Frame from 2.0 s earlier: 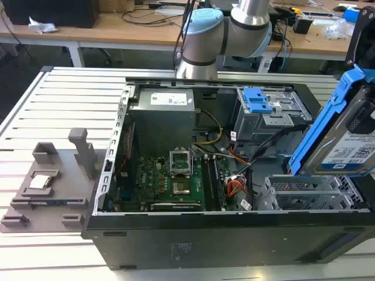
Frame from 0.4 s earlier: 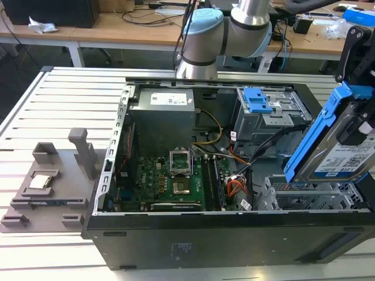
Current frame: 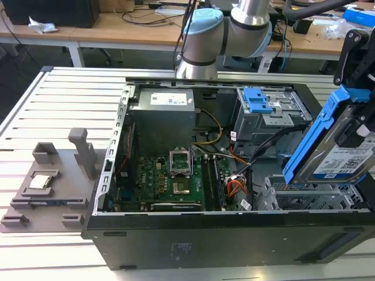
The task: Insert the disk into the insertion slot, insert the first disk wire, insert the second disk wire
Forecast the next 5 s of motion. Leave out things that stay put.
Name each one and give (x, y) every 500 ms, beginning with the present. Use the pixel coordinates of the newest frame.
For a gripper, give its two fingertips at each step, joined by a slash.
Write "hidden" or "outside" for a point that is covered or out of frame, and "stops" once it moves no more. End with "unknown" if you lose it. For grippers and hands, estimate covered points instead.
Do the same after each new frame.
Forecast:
hard disk in blue caddy: (349, 138) (346, 141) (343, 145) (342, 146) (341, 147) (340, 149) (339, 150) (339, 151) (338, 152) (337, 153) (335, 155)
gripper: (336, 125)/(347, 141) (334, 128)/(345, 143) (331, 132)/(341, 148) (329, 134)/(340, 150) (329, 135)/(339, 151) (328, 136)/(338, 152) (327, 137)/(337, 153) (327, 138)/(337, 154) (326, 139)/(336, 155) (325, 141)/(335, 156) (324, 142)/(334, 158)

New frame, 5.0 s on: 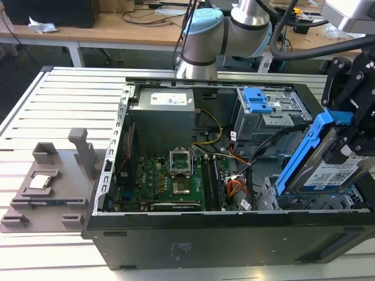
hard disk in blue caddy: (335, 155) (334, 156) (334, 156) (335, 154) (334, 150) (333, 149) (330, 149) (328, 151) (327, 153) (325, 154) (324, 155)
gripper: (324, 142)/(334, 158) (323, 143)/(333, 159) (322, 145)/(331, 160) (325, 141)/(334, 156) (323, 138)/(332, 153) (320, 136)/(329, 151) (317, 137)/(326, 152) (315, 140)/(323, 154) (314, 142)/(322, 156) (313, 143)/(321, 157) (312, 144)/(320, 158)

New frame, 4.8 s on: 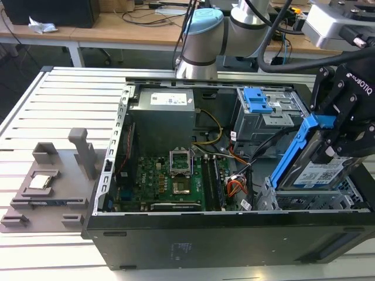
hard disk in blue caddy: (325, 155) (324, 156) (323, 157) (322, 159) (319, 162) (316, 166) (313, 169) (311, 173) (308, 177) (304, 183) (300, 189)
gripper: (312, 144)/(320, 158) (312, 145)/(320, 159) (311, 146)/(319, 160) (310, 148)/(317, 162) (308, 150)/(316, 164) (307, 151)/(315, 166) (306, 153)/(314, 167) (305, 155)/(312, 169) (305, 155)/(312, 170) (304, 155)/(312, 170) (308, 163)/(308, 163)

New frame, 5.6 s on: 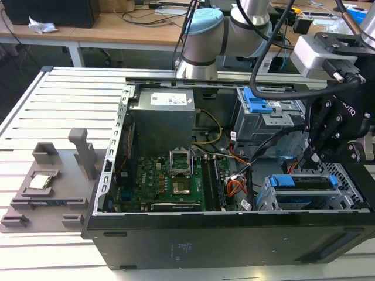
gripper: (308, 163)/(308, 163) (308, 163)/(308, 163) (311, 163)/(311, 164) (315, 164)/(315, 164) (323, 157)/(324, 158) (326, 152)/(326, 153) (330, 150)/(330, 150) (331, 150)/(331, 150) (328, 146)/(334, 154) (327, 144)/(335, 156) (327, 145)/(336, 157)

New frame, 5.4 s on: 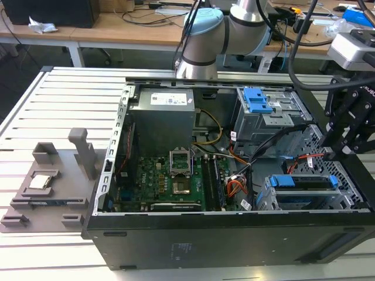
gripper: (328, 144)/(337, 156) (329, 141)/(338, 153) (329, 141)/(338, 152) (328, 142)/(338, 154) (328, 144)/(337, 155) (326, 145)/(336, 156) (326, 148)/(336, 159) (327, 150)/(336, 161) (330, 154)/(333, 157) stops

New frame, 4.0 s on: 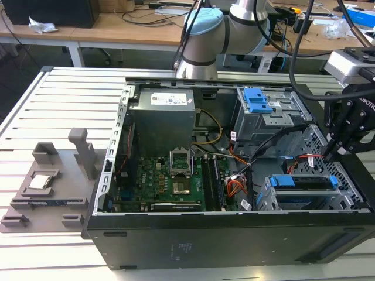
red and orange disk wire with black connector: (309, 160) (308, 160) (308, 160) (307, 163) (305, 165) (304, 168) (304, 168) stops
gripper: (330, 154)/(333, 157) (330, 154)/(333, 157) (330, 154)/(332, 157) (329, 163)/(332, 166) (323, 169)/(326, 172) (320, 170)/(323, 174) (318, 169)/(320, 173) (317, 170)/(319, 174) (317, 171)/(319, 174) stops

